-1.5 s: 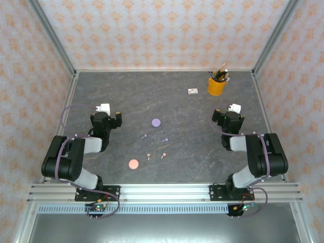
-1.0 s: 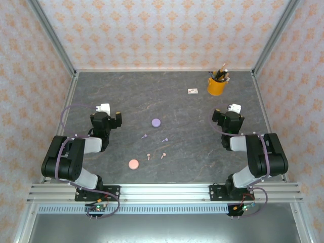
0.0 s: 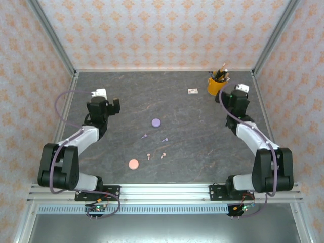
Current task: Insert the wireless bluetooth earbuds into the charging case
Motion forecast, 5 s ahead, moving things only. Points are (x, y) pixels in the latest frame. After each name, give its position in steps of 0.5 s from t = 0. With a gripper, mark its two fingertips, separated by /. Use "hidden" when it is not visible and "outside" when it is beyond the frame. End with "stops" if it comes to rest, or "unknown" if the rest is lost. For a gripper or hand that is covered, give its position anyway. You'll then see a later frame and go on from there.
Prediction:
pink earbud charging case: (134, 164) (134, 164) (134, 164) (134, 164) (134, 164) hidden hidden hidden hidden hidden (167, 124)
robot's left gripper: (96, 103)/(114, 100) (94, 109)/(111, 100) (90, 110)/(104, 97) (81, 113)/(92, 98) (82, 113)/(93, 99) (81, 113)/(93, 99) (81, 112)/(93, 97) (82, 112)/(93, 97) (83, 111)/(94, 97) (93, 107)/(104, 93) (111, 114)/(120, 101)
robot's right gripper: (223, 93)/(240, 99) (189, 101)/(206, 105) (146, 141)/(162, 137) (125, 157)/(141, 151) (128, 161)/(142, 155) (127, 165)/(141, 159) (127, 166)/(140, 161) (127, 166)/(139, 162) (129, 165)/(137, 162) (139, 153)/(148, 151) (162, 125)/(171, 126)

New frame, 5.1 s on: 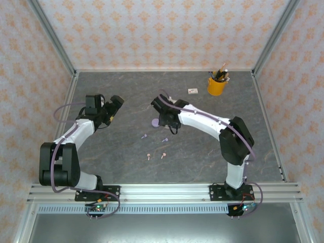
pink earbud charging case: (167, 124) (165, 119) (163, 114) (162, 110) (162, 110) (161, 110) hidden hidden hidden hidden hidden
robot's left gripper: (113, 115)/(122, 102) (132, 116)/(141, 107) (143, 118)/(152, 114) (150, 116)/(157, 114) (155, 113)/(161, 111) (158, 113)/(163, 111) (159, 113)/(163, 111) (159, 113)/(162, 112) (160, 111)/(163, 110) stops
robot's right gripper: (164, 122)/(173, 123) (167, 110)/(175, 114) (163, 108)/(170, 113) (160, 107)/(165, 113) (159, 107)/(165, 113) (158, 108)/(164, 114) (158, 108)/(163, 114) (159, 108)/(164, 114) (160, 107)/(165, 113) stops

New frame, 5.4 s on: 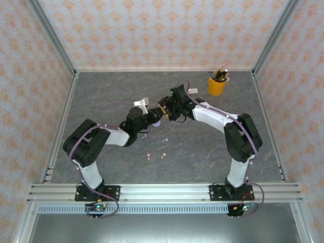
pink earbud charging case: hidden hidden (164, 108) (165, 109) (165, 109) (164, 109) (164, 108) (162, 103) (169, 103) (171, 108) (174, 108)
robot's left gripper: (161, 110)/(163, 109) (162, 110)/(164, 109) (161, 109)/(163, 108) (163, 111)/(164, 111) (163, 112)/(165, 111) (163, 110)/(164, 110) (163, 109)/(164, 109) (161, 104)/(162, 104) (167, 104)/(168, 104) (169, 109)/(170, 109) (173, 109)/(174, 109)
robot's right gripper: (160, 105)/(165, 114) (175, 90)/(181, 103) (180, 109)/(189, 116) (171, 110)/(178, 115) (167, 110)/(174, 114) (172, 109)/(179, 114) (174, 107)/(179, 112) (176, 102)/(178, 107) (175, 110)/(178, 112) (178, 110)/(181, 111) (177, 110)/(180, 111)

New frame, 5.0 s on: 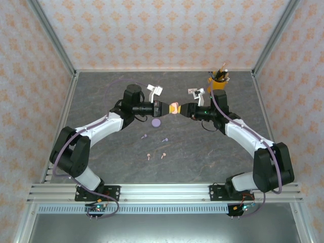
robot's left gripper: (173, 109)/(174, 109) (174, 109)/(175, 109) (174, 109)/(175, 109) (173, 108)/(177, 109) (157, 91)/(169, 94) (146, 91)/(162, 96) (161, 96)/(170, 103) (166, 103)/(172, 108) (168, 106)/(173, 110) (171, 108)/(174, 112) (172, 110)/(174, 113)
robot's right gripper: (177, 110)/(180, 111) (178, 109)/(180, 110) (178, 110)/(179, 110) (179, 109)/(179, 109) (184, 103)/(184, 103) (188, 100)/(188, 100) (181, 103)/(181, 103) (179, 106)/(179, 106) (177, 107)/(177, 107) stops

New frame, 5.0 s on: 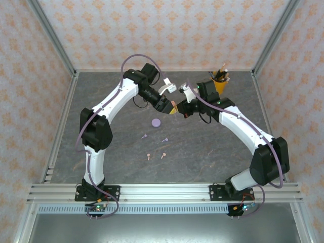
pink earbud charging case: (174, 107) (173, 107) (169, 106) (156, 102) (144, 99) (133, 95) (122, 87) (120, 85) stops
robot's left gripper: (172, 110)/(174, 113) (172, 111)/(174, 112) (168, 110)/(169, 111) (154, 100)/(157, 101) (142, 98)/(145, 99) (135, 96)/(138, 97) (123, 88)/(127, 88) (122, 86)/(125, 86) stops
robot's right gripper: (176, 107)/(177, 107) (177, 106)/(177, 106) (179, 100)/(188, 96) (180, 113)/(189, 114) (174, 133)/(183, 135) (154, 143)/(164, 142) (147, 154)/(156, 153) (145, 154)/(153, 153) (146, 155)/(153, 154) stops

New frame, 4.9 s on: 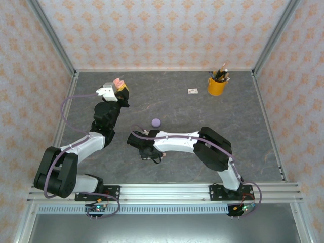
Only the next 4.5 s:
robot's right gripper: (149, 155)/(152, 155) (148, 154)/(151, 154) (155, 147)/(157, 146) (152, 153)/(154, 152) (147, 156)/(154, 153) (148, 155)/(155, 154) (150, 154)/(155, 154) (150, 154)/(155, 154) (152, 154)/(154, 154) (153, 152)/(155, 152)

